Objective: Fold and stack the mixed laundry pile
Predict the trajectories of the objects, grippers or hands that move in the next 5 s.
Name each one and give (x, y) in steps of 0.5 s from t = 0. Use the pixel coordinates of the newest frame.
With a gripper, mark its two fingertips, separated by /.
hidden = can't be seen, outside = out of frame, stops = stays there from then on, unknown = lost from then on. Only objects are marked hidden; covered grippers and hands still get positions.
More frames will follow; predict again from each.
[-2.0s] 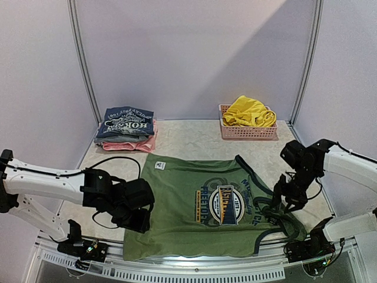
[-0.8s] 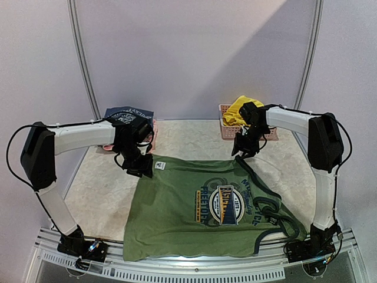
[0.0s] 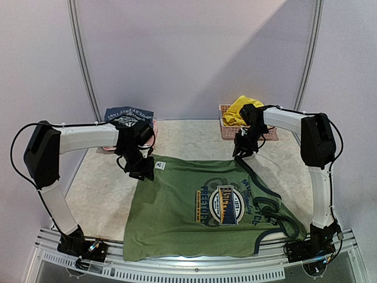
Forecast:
robot's left gripper: (144, 179)/(153, 179) (143, 184)/(151, 184) (141, 189)/(149, 189) (141, 179)/(151, 179) (141, 163)/(153, 161) (140, 171)/(150, 169) (139, 177)/(149, 176) (140, 182)/(150, 181) (139, 182)/(149, 181) (138, 178)/(148, 177) (134, 180)/(143, 179)
robot's right gripper: (234, 156)/(239, 158) (237, 155)/(237, 155) (246, 153)/(246, 153) (241, 151)/(249, 154) (237, 150)/(246, 154) (234, 152)/(242, 156) (238, 156)/(239, 156) (246, 154)/(246, 154) (246, 153)/(252, 155) (237, 152)/(250, 154) (235, 155)/(246, 156)

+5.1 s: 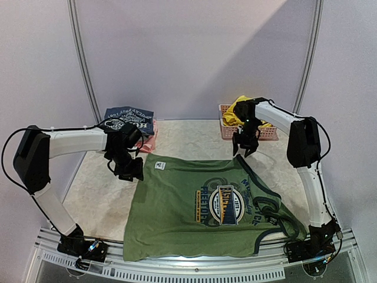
green printed tank top: (205, 210) (205, 210) (205, 210) (210, 204) stops
robot's left gripper: (133, 180)/(143, 179) (132, 181)/(141, 181) (132, 181)/(142, 181) (134, 181)/(143, 180) (151, 159)/(159, 157) (161, 166)/(169, 166) (155, 180)/(163, 181) (149, 183)/(157, 184) stops
robot's right gripper: (234, 155)/(245, 156) (237, 157)/(240, 158) (240, 157)/(240, 157) (252, 154)/(252, 154) (248, 153)/(256, 155) (266, 153)/(282, 155) (276, 182)/(292, 189) (282, 188)/(294, 197) (281, 192)/(289, 200) (279, 199)/(284, 204) (278, 201)/(280, 203)

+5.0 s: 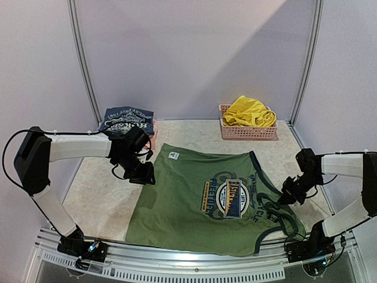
green printed tank top: (211, 204) (212, 203) (215, 202) (221, 199) (228, 196) (230, 195) (230, 195) (230, 195) (231, 193) (233, 188) (234, 185)
robot's left gripper: (146, 183)/(155, 183) (147, 183)/(155, 183) (147, 181)/(156, 181) (147, 178)/(156, 178) (147, 177)/(156, 177) (146, 178)/(154, 179) (158, 179)/(167, 180) (174, 183)/(183, 184) (179, 183)/(187, 184) (180, 175)/(188, 176) (174, 168)/(182, 169)
robot's right gripper: (278, 201)/(280, 202) (290, 177)/(290, 177) (301, 164)/(301, 164) (302, 160)/(302, 160) (303, 151)/(303, 151) (299, 150)/(311, 148) (298, 141)/(315, 143) (263, 164)/(276, 168) (260, 172)/(274, 175) (261, 163)/(274, 166) (260, 156)/(274, 159)

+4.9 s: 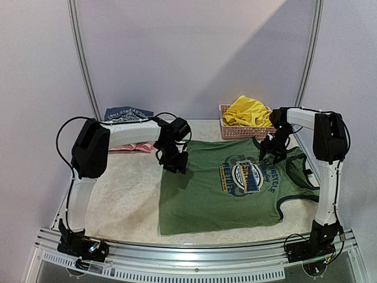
robot's left gripper: (176, 172)/(184, 172) (161, 173)/(170, 177) (157, 215)/(162, 226) (163, 232)/(164, 239) (164, 236)/(164, 236) (164, 235)/(164, 235) (165, 234)/(165, 234) (164, 234)/(164, 234) (164, 234)/(164, 234) (164, 234)/(164, 234) (166, 228)/(166, 228)
robot's right gripper: (260, 159)/(274, 163) (269, 152)/(286, 159) (271, 187)/(288, 198) (272, 196)/(289, 207) (273, 197)/(290, 209) (271, 203)/(287, 215) (271, 207)/(284, 219) (275, 213)/(284, 221) (276, 215)/(281, 219) (277, 216)/(279, 218) (285, 208)/(285, 208)

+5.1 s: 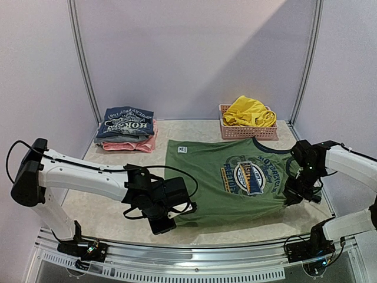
green printed tank top: (236, 182) (237, 178) (237, 174) (237, 173) (237, 173) (237, 173) (237, 173) (236, 173) (233, 175) (230, 176) (228, 176)
robot's left gripper: (167, 226)/(167, 226) (168, 208)/(168, 208) (164, 191)/(164, 191) (165, 183)/(165, 183) (161, 180)/(168, 184) (149, 192)/(161, 199) (163, 207)/(171, 212) (171, 209)/(171, 209) (154, 212)/(154, 212) (153, 211)/(153, 211) (145, 209)/(145, 209)
robot's right gripper: (286, 204)/(287, 204) (286, 188)/(286, 188) (279, 179)/(280, 179) (273, 175)/(274, 176) (265, 169)/(275, 169) (277, 168)/(290, 173) (283, 179)/(295, 185) (286, 180)/(299, 187) (293, 185)/(303, 192) (288, 193)/(297, 200) (299, 196)/(309, 203)

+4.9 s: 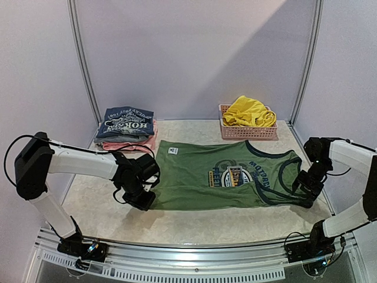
green printed tank top: (228, 176) (227, 176) (227, 177) (226, 177) (225, 177) (223, 178) (221, 181) stops
robot's left gripper: (146, 209)/(146, 209) (145, 209)/(145, 209) (144, 208)/(144, 208) (143, 208)/(143, 208) (139, 209)/(139, 209) (137, 209)/(137, 209) (136, 213)/(136, 213) (135, 215)/(135, 215) (128, 211)/(136, 215) (123, 179)/(145, 188) (124, 161)/(144, 167)
robot's right gripper: (294, 194)/(305, 202) (305, 198)/(314, 205) (307, 205)/(313, 209) (308, 205)/(309, 205) (313, 193)/(313, 193) (311, 193)/(312, 194) (312, 204)/(313, 204) (311, 201)/(312, 201) (315, 181)/(321, 184) (317, 169)/(326, 173) (316, 155)/(331, 165)

